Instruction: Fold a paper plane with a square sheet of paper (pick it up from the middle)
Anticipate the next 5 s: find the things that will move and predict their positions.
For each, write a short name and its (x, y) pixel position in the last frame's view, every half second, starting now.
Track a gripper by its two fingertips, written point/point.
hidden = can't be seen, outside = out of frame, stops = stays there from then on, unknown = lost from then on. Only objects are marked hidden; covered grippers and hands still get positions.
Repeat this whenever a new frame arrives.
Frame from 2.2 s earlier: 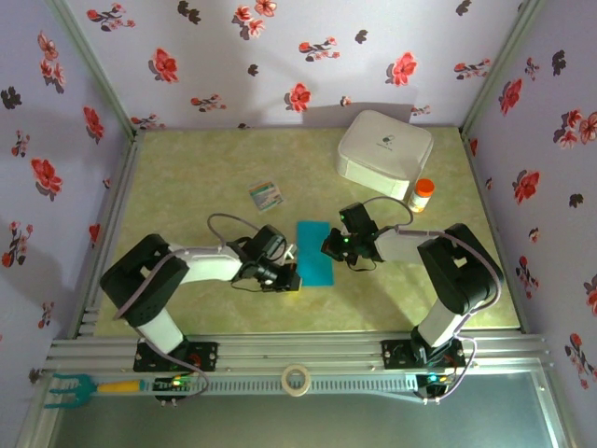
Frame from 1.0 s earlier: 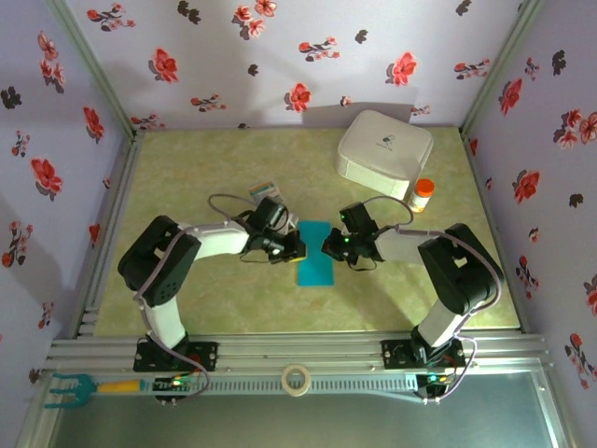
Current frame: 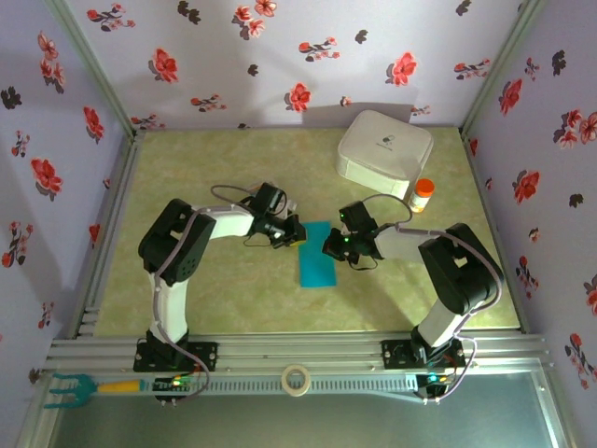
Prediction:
robot's left gripper: (306, 240)/(306, 240) (309, 227)/(310, 227) (307, 229)/(308, 228) (307, 229)/(308, 228) (307, 229)/(308, 228) (307, 229)/(308, 228) (307, 229)/(308, 228) (304, 227)/(311, 223) (295, 221)/(305, 220) (312, 258)/(324, 267) (322, 257)/(333, 273)
robot's right gripper: (326, 251)/(326, 251) (326, 252)/(327, 252) (327, 249)/(333, 252) (337, 267)/(347, 275) (329, 266)/(338, 274) (326, 261)/(334, 267) (327, 254)/(332, 259) (329, 254)/(329, 255) (326, 246)/(328, 249) stops

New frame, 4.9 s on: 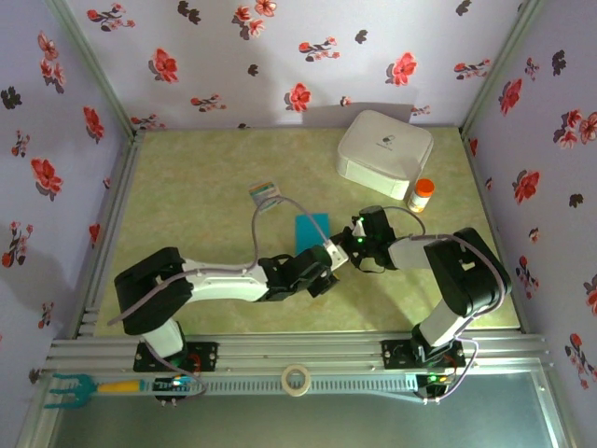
robot's left gripper: (322, 259)/(334, 275) (319, 260)/(329, 274) (324, 265)/(325, 267) (325, 261)/(325, 261) (322, 259)/(322, 260) (321, 259)/(323, 260) (319, 260)/(320, 261) (320, 260)/(320, 260) (316, 258)/(316, 258) (314, 254)/(314, 254) (310, 255)/(310, 255)
robot's right gripper: (325, 248)/(326, 248) (325, 248)/(326, 249) (325, 248)/(327, 250) (334, 239)/(339, 245) (340, 253)/(341, 254) (327, 258)/(328, 258) (327, 256)/(327, 257) (329, 260)/(330, 261) (332, 265)/(332, 265) stops

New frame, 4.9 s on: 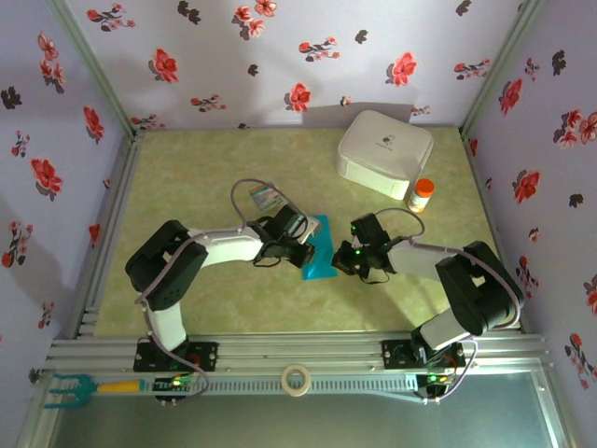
robot's right gripper: (335, 265)/(335, 265) (336, 265)/(336, 265) (334, 262)/(334, 262) (332, 265)/(332, 266) (333, 265)/(334, 266) (333, 265)/(334, 266) (333, 265)/(334, 266) (333, 265)/(334, 266) (333, 265)/(334, 266) (332, 262)/(333, 262) (321, 249)/(321, 249)

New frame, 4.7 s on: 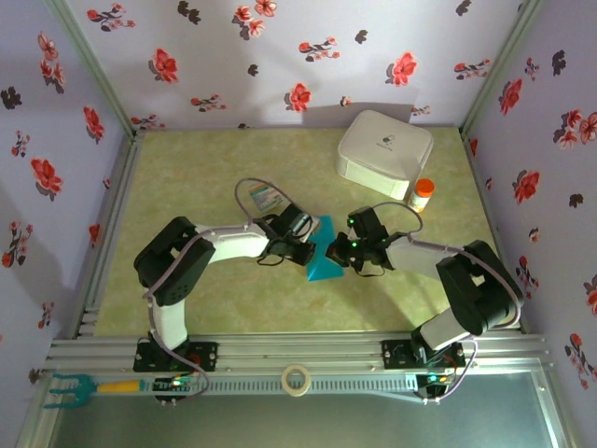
robot's left gripper: (309, 255)/(310, 256) (309, 255)/(310, 256) (309, 255)/(310, 255) (309, 255)/(310, 255) (310, 255)/(310, 255) (310, 255)/(310, 255) (310, 255)/(311, 255) (310, 255)/(311, 255) (310, 255)/(311, 255) (309, 254)/(312, 256) (305, 243)/(311, 244)
robot's right gripper: (328, 256)/(328, 256) (319, 249)/(319, 250) (321, 256)/(322, 257) (326, 244)/(326, 244) (332, 246)/(333, 247) (335, 245)/(335, 246) (334, 241)/(334, 241) (332, 248)/(332, 249) (327, 246)/(327, 246) (324, 254)/(324, 254) (324, 253)/(324, 253)

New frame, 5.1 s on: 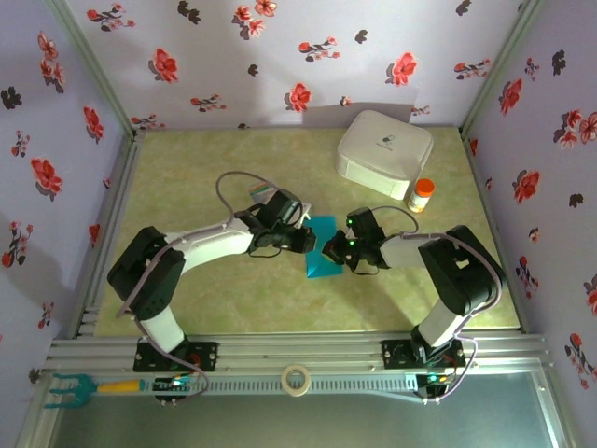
robot's left gripper: (312, 244)/(314, 244) (323, 261)/(323, 261) (325, 266)/(325, 266) (321, 270)/(321, 270) (317, 272)/(318, 272) (311, 277)/(313, 277) (312, 272)/(313, 272) (316, 267)/(317, 267) stops
robot's right gripper: (324, 253)/(324, 253) (324, 253)/(325, 253) (324, 253)/(325, 253) (324, 253)/(325, 253) (324, 253)/(325, 253) (324, 253)/(325, 253) (325, 252)/(326, 253) (325, 252)/(325, 252) (321, 251)/(321, 252) (330, 250)/(330, 250) (343, 237)/(343, 238)

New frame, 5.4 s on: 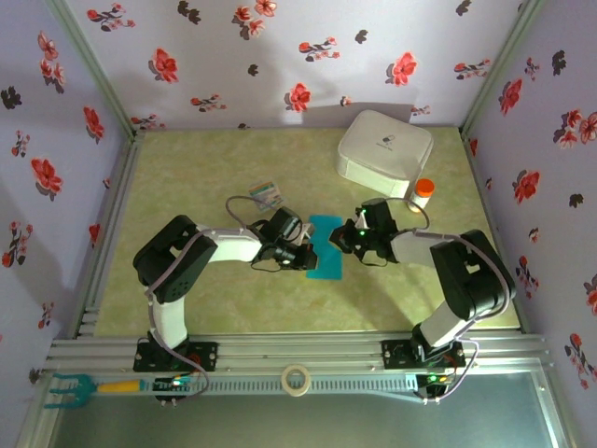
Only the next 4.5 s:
robot's left gripper: (316, 267)/(316, 267) (316, 265)/(316, 265) (327, 261)/(328, 261) (320, 264)/(324, 264) (307, 274)/(310, 274) (308, 264)/(309, 264) (315, 263)/(315, 263) stops
robot's right gripper: (330, 240)/(331, 240) (332, 247)/(332, 247) (331, 246)/(331, 246) (331, 246)/(331, 246) (331, 246)/(331, 246) (331, 246)/(331, 246) (331, 245)/(332, 246) (328, 250)/(328, 250) (342, 240)/(343, 240) (349, 247)/(351, 249)

